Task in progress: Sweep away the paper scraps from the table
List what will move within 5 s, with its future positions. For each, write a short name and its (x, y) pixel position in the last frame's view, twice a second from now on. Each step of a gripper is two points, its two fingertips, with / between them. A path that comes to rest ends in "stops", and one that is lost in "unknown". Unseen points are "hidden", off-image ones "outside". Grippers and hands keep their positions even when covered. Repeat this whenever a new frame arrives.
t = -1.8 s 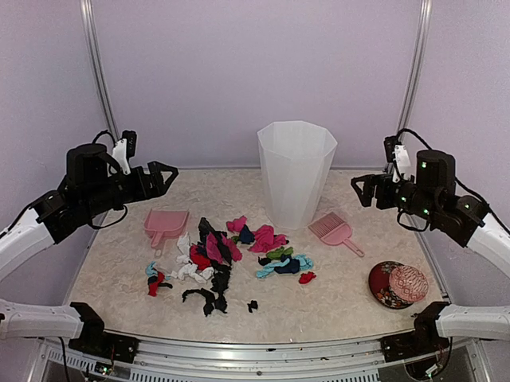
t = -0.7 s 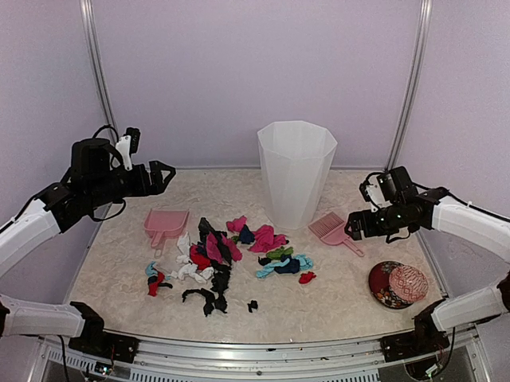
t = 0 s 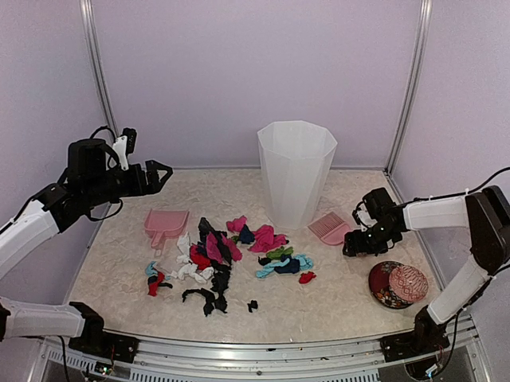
pink hand brush: (334, 232) (332, 233) (332, 234) (336, 229) (339, 203) (298, 211) (258, 245) (248, 249) (247, 244) (246, 239) (243, 235)
robot's left gripper: (145, 174)/(171, 171) (144, 175)/(168, 169) (144, 176)/(168, 170) (144, 176)/(168, 170) (147, 178)/(170, 171) (161, 180)/(179, 174) (203, 215)/(219, 212) (229, 247)/(245, 243) (235, 244)/(244, 241) (240, 245)/(240, 245) (235, 238)/(235, 238)
robot's right gripper: (344, 251)/(366, 250) (336, 253)/(355, 249) (340, 255)/(350, 253) (347, 255)/(350, 255) (352, 228)/(356, 227) (321, 243)/(323, 239) (290, 263)/(291, 257) (282, 261)/(283, 255) (283, 256)/(284, 250) (283, 252)/(284, 247) (281, 259)/(289, 233)

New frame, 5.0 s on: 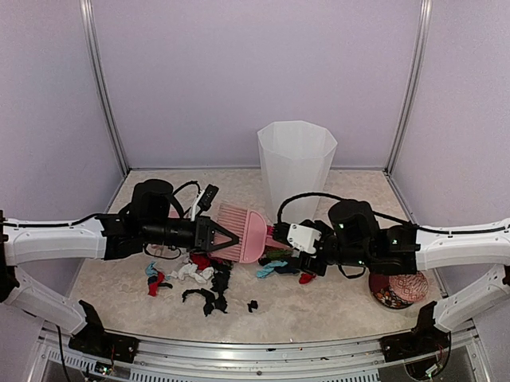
pink hand brush: (244, 236) (233, 225) (227, 215) (227, 211) (225, 210) (225, 210) (226, 212) (225, 213) (231, 205) (277, 190) (288, 200)
robot's left gripper: (237, 240)/(237, 240) (223, 233)/(223, 233) (218, 224)/(218, 224) (219, 220)/(219, 220) (216, 217)/(216, 217) (216, 218)/(216, 218) (217, 220)/(217, 220) (216, 221)/(216, 221) (209, 214)/(217, 220) (174, 227)/(203, 222) (141, 225)/(173, 219)
robot's right gripper: (281, 259)/(287, 235) (292, 237)/(306, 213) (289, 224)/(293, 210) (275, 212)/(271, 204) (270, 209)/(268, 204) (269, 207)/(267, 204) (265, 209)/(264, 207) (264, 210)/(264, 209) (269, 205)/(268, 205) (309, 188)/(310, 188) (313, 202)/(314, 202)

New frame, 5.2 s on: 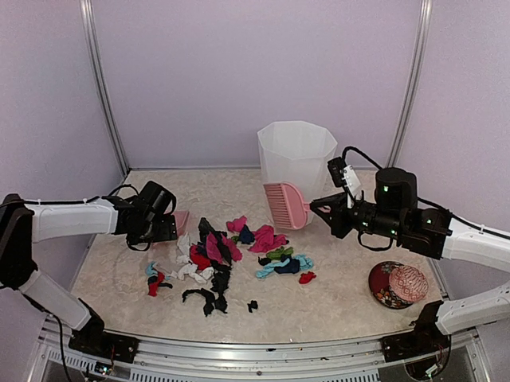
pink hand brush: (289, 206) (288, 208) (289, 212) (302, 214) (332, 214) (343, 203) (321, 201) (281, 194) (280, 185) (234, 211) (181, 247)
pink dustpan: (165, 226) (165, 226) (166, 225) (160, 208) (151, 178) (150, 157) (145, 161) (143, 165) (139, 166) (132, 164) (128, 162)
translucent white bin: (296, 172) (296, 172) (296, 172) (296, 172) (296, 172) (296, 172) (286, 171) (240, 168) (224, 168) stops
robot's left gripper: (142, 234)/(171, 230) (148, 240)/(170, 238) (156, 241)/(168, 240) (155, 234)/(161, 233) (145, 197)/(152, 195) (142, 183)/(149, 182) (136, 189)/(143, 188) (134, 193)/(141, 192) (132, 193)/(139, 192) (125, 191)/(132, 189) (122, 190)/(129, 188)
robot's right gripper: (312, 205)/(313, 204) (312, 207)/(313, 207) (312, 210)/(313, 210) (312, 213)/(313, 213) (354, 213)/(355, 213) (352, 197)/(353, 197) (326, 199)/(327, 199) (286, 193)/(287, 193) (293, 185)/(294, 185) (265, 201)/(266, 201) (195, 238)/(195, 238)

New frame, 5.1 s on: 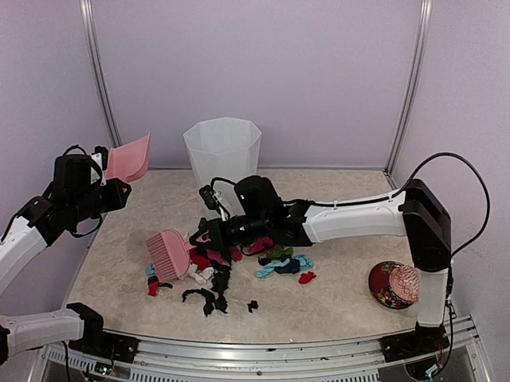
pink hand brush: (171, 254) (160, 269) (171, 270) (227, 251) (284, 230) (243, 206) (187, 235) (206, 238) (236, 227) (242, 217) (195, 286)
green scrap: (279, 253) hidden hidden hidden (312, 248) (312, 248) (312, 248) (312, 248) (312, 248) (312, 248) hidden
light blue and navy scrap: (284, 266) (284, 266) (284, 266) (287, 267) (300, 272) stops
large magenta scrap: (267, 240) hidden hidden hidden (309, 208) hidden (309, 208) (310, 208) hidden hidden (311, 208)
black, magenta and red scrap clump: (214, 248) (214, 248) hidden (241, 232) (287, 220) (288, 221) (288, 221) (288, 221) (288, 221) (288, 221) hidden
crumpled white scrap: (192, 272) (193, 272) (197, 273) (242, 264) (287, 256) stops
robot's right gripper: (191, 242)/(192, 242) (173, 260)/(174, 261) (186, 261)/(187, 261) (242, 245)/(243, 245) (296, 225)/(297, 225) (261, 199)/(262, 200) (201, 227)/(202, 227) (220, 233)/(221, 234) (278, 224)/(279, 224) (269, 210)/(269, 210) (212, 277)/(213, 277)

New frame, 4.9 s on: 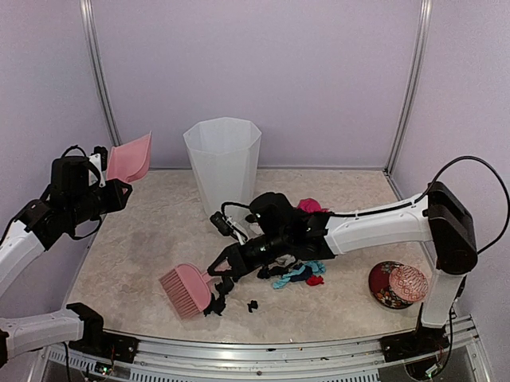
pink hand brush: (189, 289) (226, 271) (263, 253) (300, 235) (319, 197) (320, 205) (321, 209) stops
pink dustpan: (128, 162) (142, 170) (155, 178) (168, 186) (213, 238) (240, 263) (245, 262) (240, 261) (239, 261) (241, 260) (244, 260)
light blue and navy scrap: (300, 272) (307, 269) (314, 266) (320, 263) stops
twisted black scrap: (206, 300) (232, 286) (259, 273) (286, 259) stops
crumpled white scrap: (287, 256) hidden hidden hidden (307, 247) stops
robot's left gripper: (123, 190)/(130, 188) (125, 191)/(132, 190) (129, 194)/(136, 192) (155, 210)/(162, 209) (195, 258)/(202, 260) (214, 277)/(221, 281) (212, 265)/(232, 276) (201, 276)/(227, 288) (213, 275)/(231, 283) (221, 275)/(229, 279) (220, 274)/(231, 280)
robot's right gripper: (211, 271)/(211, 271) (243, 283)/(244, 283) (299, 257)/(300, 257) (324, 234)/(325, 234) (339, 191)/(340, 191) (340, 199)/(341, 199) (340, 204)/(341, 204) stops

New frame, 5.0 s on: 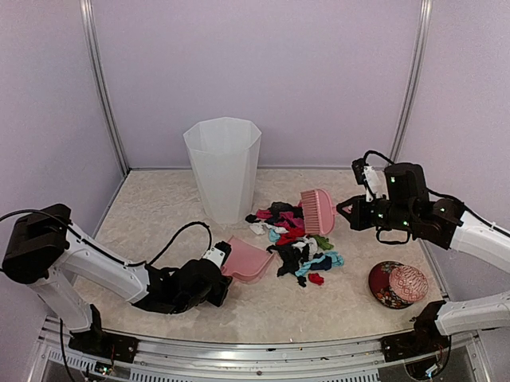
pink hand brush: (321, 211) (322, 208) (332, 187) (323, 184) (302, 205) (290, 221) (278, 230) (303, 213) (322, 206) (330, 201) (330, 200)
pink dustpan: (244, 260) (243, 260) (242, 262) (242, 261) (250, 265) (251, 266) (248, 266) (241, 261) (241, 243) (244, 226) (243, 198)
large magenta scrap: (311, 208) (311, 208) (311, 208) (311, 208) (308, 210) (287, 227) (271, 243) (270, 242) (270, 244) stops
twisted black scrap: (287, 259) (287, 259) (287, 259) (287, 259) (287, 259) (287, 265) (287, 273) (281, 275) (272, 271) (269, 274) (269, 275)
black, magenta and red scrap clump: (288, 221) (288, 221) (288, 221) (288, 221) (288, 222) (275, 237) (259, 258) (251, 251) (250, 230) (253, 209) (256, 179)
crumpled white scrap: (307, 247) (307, 247) (307, 247) (307, 247) (307, 247) (300, 250) (292, 256) (283, 254) (280, 242) (284, 228) (291, 199)
robot's left gripper: (220, 274)/(231, 280) (221, 275)/(228, 279) (220, 276)/(227, 280) (220, 272)/(226, 277) (225, 274)/(232, 279) (227, 273)/(234, 277) (227, 277)/(233, 282) (216, 273)/(223, 277) (212, 259)/(219, 263) (218, 238)/(226, 243) (217, 213)/(226, 217)
robot's right gripper: (339, 207)/(340, 207) (340, 207)/(341, 207) (350, 180)/(351, 180) (328, 185)/(329, 184) (308, 204)/(309, 203) (290, 227)/(291, 226) (290, 229)/(290, 228) (323, 208)/(324, 207) (340, 204)/(341, 203) stops

